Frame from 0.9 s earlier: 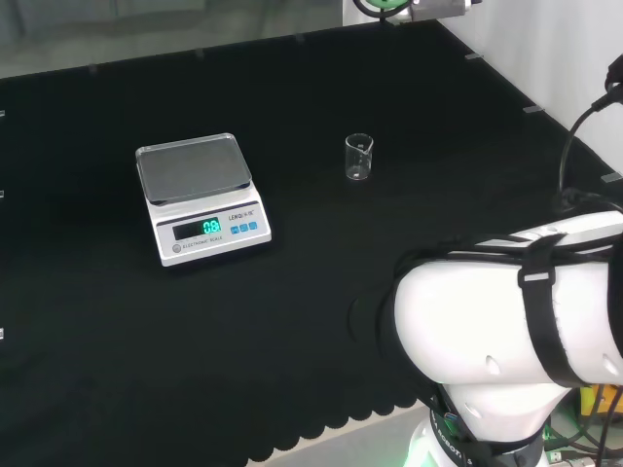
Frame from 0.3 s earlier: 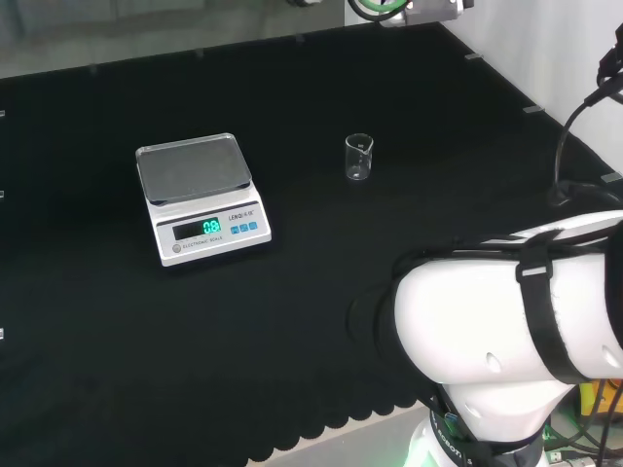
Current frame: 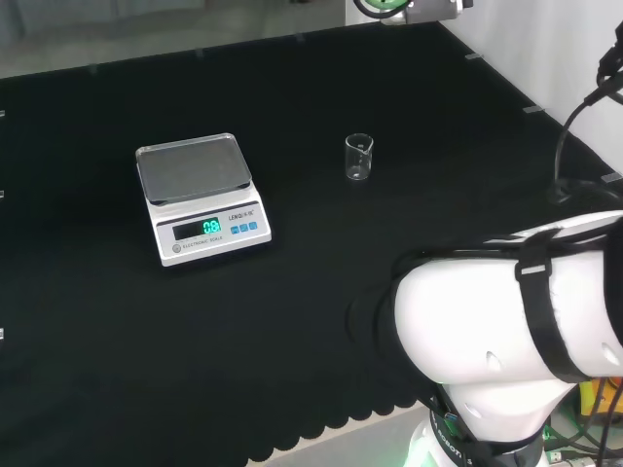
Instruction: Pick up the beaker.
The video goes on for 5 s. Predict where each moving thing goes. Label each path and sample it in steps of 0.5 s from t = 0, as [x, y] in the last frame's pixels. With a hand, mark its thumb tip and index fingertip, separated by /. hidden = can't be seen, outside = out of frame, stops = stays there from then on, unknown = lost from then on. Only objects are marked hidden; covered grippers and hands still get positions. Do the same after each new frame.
white robot hand: outside [290, 21]/[382, 23] [302, 42]/[387, 44] [319, 57]/[398, 58] [335, 73]/[409, 72] [334, 87]/[405, 86] [329, 101]/[398, 100] [324, 119]/[391, 117] [320, 136]/[386, 132] [325, 148]/[382, 141] [335, 154]/[377, 144]

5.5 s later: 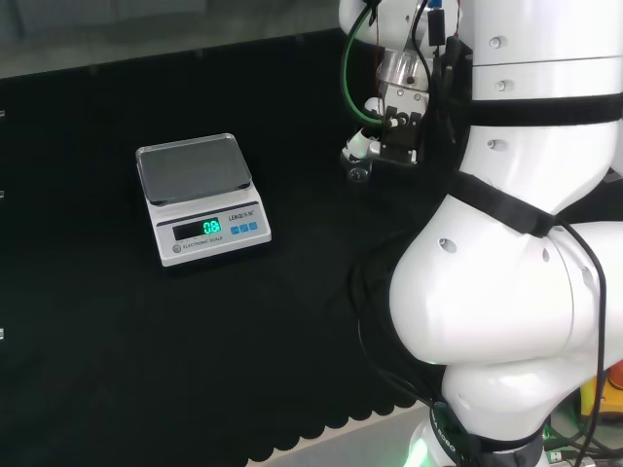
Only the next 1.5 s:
small clear glass beaker: [358, 160] [356, 146] [355, 133] [353, 123]
white robot hand: [346, 161]/[373, 147] [343, 146]/[371, 133] [341, 132]/[369, 120] [339, 121]/[367, 109]

